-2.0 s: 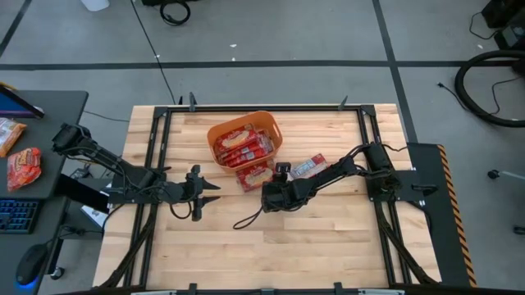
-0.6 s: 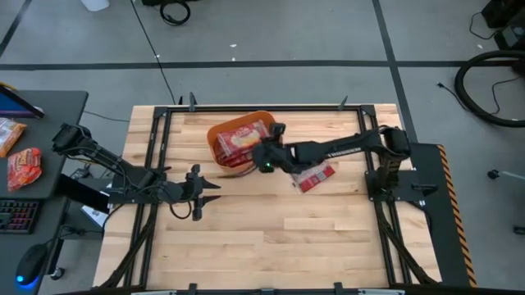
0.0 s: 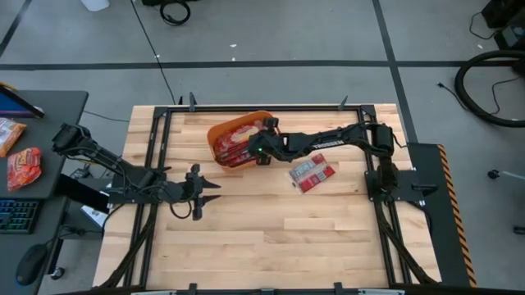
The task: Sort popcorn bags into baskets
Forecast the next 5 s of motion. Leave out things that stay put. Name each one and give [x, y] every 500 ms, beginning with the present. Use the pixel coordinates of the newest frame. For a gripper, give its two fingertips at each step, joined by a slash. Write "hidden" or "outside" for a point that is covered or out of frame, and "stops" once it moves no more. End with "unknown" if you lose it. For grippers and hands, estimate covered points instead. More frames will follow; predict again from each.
red popcorn bag: [312, 173] [312, 173] [312, 173] [312, 173] [309, 172] [304, 170] [295, 176] [279, 188] stops
robot's right gripper: [257, 136]/[258, 134] [259, 147]/[260, 141] [293, 173]/[293, 167] [319, 185]/[319, 179] [325, 181]/[325, 175] [318, 177]/[318, 176] [310, 176]/[310, 175] [284, 172]/[284, 172] [272, 191]/[272, 186] [280, 205]/[280, 196] [283, 203]/[283, 194]

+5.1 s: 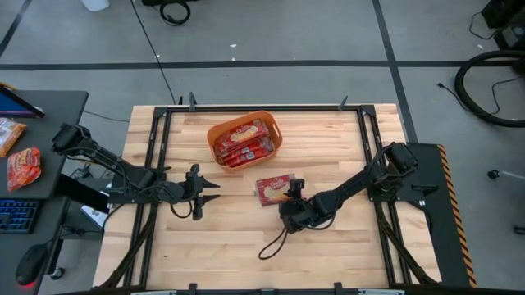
red popcorn bag: [276, 189] [275, 188] [268, 180] [262, 173] [248, 152] [248, 145] [249, 137] [250, 133] stops
robot's left gripper: [220, 187]/[221, 196] [220, 187]/[221, 196] [220, 187]/[221, 196] [220, 187]/[221, 196] [220, 187]/[221, 196] [220, 187]/[221, 196] [220, 187]/[221, 196] [220, 189]/[221, 197] [220, 190]/[221, 198] [220, 187]/[220, 196] [210, 184]/[209, 192]
robot's right gripper: [283, 204]/[284, 194] [287, 197]/[287, 189] [285, 191]/[285, 191] [275, 181]/[275, 181] [261, 160]/[261, 159] [255, 137]/[255, 137] [257, 132]/[258, 126] [276, 151]/[277, 144] [287, 163]/[289, 157] [298, 165]/[300, 159] [311, 162]/[313, 157]

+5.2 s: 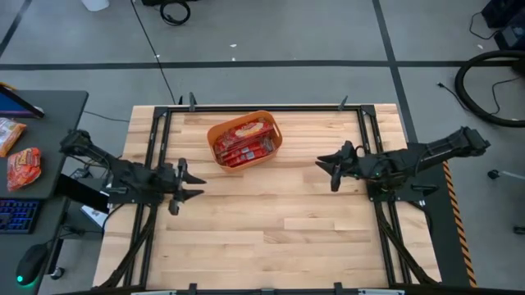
robot's left gripper: [206, 183]/[205, 191] [201, 180]/[199, 188] [201, 175]/[200, 183] [201, 176]/[200, 184] [197, 188]/[193, 196] [200, 191]/[197, 200] stops
robot's right gripper: [314, 162]/[316, 158] [321, 163]/[322, 160] [325, 164]/[326, 162] [329, 164]/[329, 162] [332, 169]/[331, 166] [328, 163]/[329, 161] stops

